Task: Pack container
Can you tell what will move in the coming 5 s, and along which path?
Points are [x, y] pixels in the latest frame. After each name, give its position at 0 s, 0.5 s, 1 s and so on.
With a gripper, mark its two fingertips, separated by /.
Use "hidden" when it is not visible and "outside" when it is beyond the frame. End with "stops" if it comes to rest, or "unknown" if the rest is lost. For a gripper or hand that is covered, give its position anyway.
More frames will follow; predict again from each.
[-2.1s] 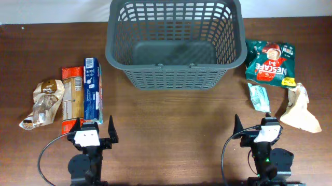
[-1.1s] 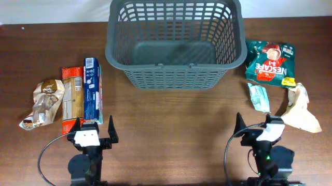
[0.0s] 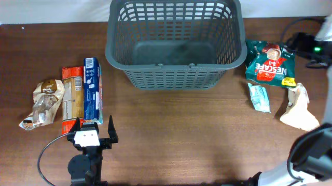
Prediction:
green Nescafe bag: [270, 63] [269, 62] [269, 62] [269, 59] [282, 46] [271, 14] [206, 32] [187, 51] [187, 56] stops
robot's right gripper: [286, 42]/[311, 50] [258, 47]/[282, 51] [246, 61]/[269, 62] [260, 60]/[261, 60] [283, 38]/[283, 38] outside [191, 17]/[191, 17] [183, 53]/[188, 49] [238, 7]/outside [314, 65]/outside [284, 100]/[309, 105]

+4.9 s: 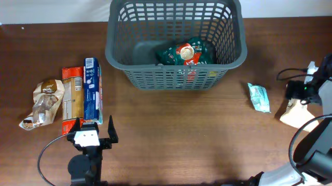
plain beige pouch: [300, 110] [298, 103] [291, 63] [247, 29] [176, 47] [177, 51] stops
small teal packet: [259, 98] [259, 98] [259, 98] [259, 98] [259, 98] [259, 98] [259, 98] [259, 98] [261, 98] [287, 25] [197, 11]
robot's right gripper: [288, 95]/[314, 100] [291, 106]/[292, 106] [326, 36]/[326, 36] [208, 3]/[208, 3] [171, 46]/[176, 40] [198, 15]/outside [308, 42]/[331, 48] [253, 89]/[273, 92] [257, 100]/[258, 100] [291, 16]/[292, 16] [191, 12]/[192, 11]

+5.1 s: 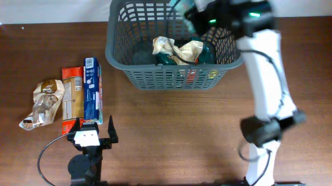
small teal packet: [183, 10] [175, 32] [178, 38] [179, 39] [179, 39] [179, 39] [179, 39] [179, 39] [179, 39] hidden hidden
blue tissue multipack: [93, 91] [93, 91] [93, 91] [93, 91] [93, 91] [93, 91] [93, 91] [93, 91] [90, 89] [108, 76] [132, 60]
robot's left gripper: [81, 119]/[109, 116] [81, 119]/[109, 116] [81, 119]/[109, 116] [81, 119]/[109, 116] [69, 121]/[96, 111] [57, 81]/[82, 68] [71, 80]/[94, 71] [86, 92]/[103, 88] [91, 91]/[93, 91] [52, 6]/[57, 6] outside
robot's right gripper: [185, 16]/[186, 16] [175, 44]/[186, 35] outside [310, 25]/outside [287, 53]/[312, 63] stops

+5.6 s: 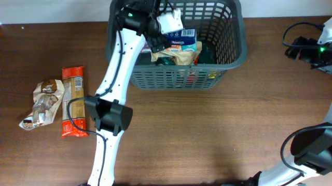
orange spaghetti packet: [74, 101] [74, 101] [74, 101] [73, 101] [72, 100] [74, 101] [75, 101] [75, 100] [75, 100] [75, 100] [72, 89]
robot's left gripper: [156, 17]/[166, 42] [26, 10]/[65, 23] [57, 88]/[81, 84] [65, 101]/[87, 97] [72, 99]/[78, 98] [63, 101]/[87, 97] [60, 99]/[84, 96] [56, 80]/[82, 78] [64, 82]/[89, 80] [68, 89]/[91, 87] [77, 87]/[78, 87]

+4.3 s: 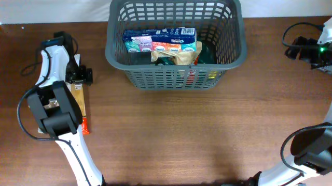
blue tissue multipack: [160, 40] [160, 40] [160, 40] [160, 40] [160, 40] [162, 34] stops
orange spaghetti packet: [75, 100] [75, 100] [68, 71] hidden [160, 30] [164, 56] [162, 60] stops
brown and cream snack pouch: [50, 105] [46, 106] [46, 106] [46, 106] [46, 106] [46, 106] hidden [45, 106] [44, 105] [38, 94] [58, 84]
robot's left gripper: [66, 87]/[90, 85] [78, 87]/[79, 87] [68, 60]/[70, 59] outside [172, 31]/[172, 33] [157, 6]/[169, 35] [18, 13]/[57, 27] [42, 113]/[65, 107] [44, 115]/[63, 108] [52, 114]/[52, 114] [28, 41]/[28, 41]

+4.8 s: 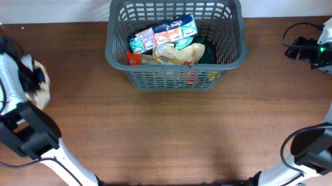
brown and cream snack pouch: [35, 88] [83, 80] [110, 79] [112, 79] [112, 80] [114, 81] [100, 63] [74, 28] [104, 16] [155, 28] [153, 43]
robot's left gripper: [39, 88]/[39, 88] [55, 8]/[55, 8] outside [66, 42]/[74, 42] [102, 80]/[114, 77] [109, 86]/[117, 81] [110, 75]/[110, 75] [58, 18]/[58, 18] outside [152, 31]/[153, 33] outside/[150, 10]

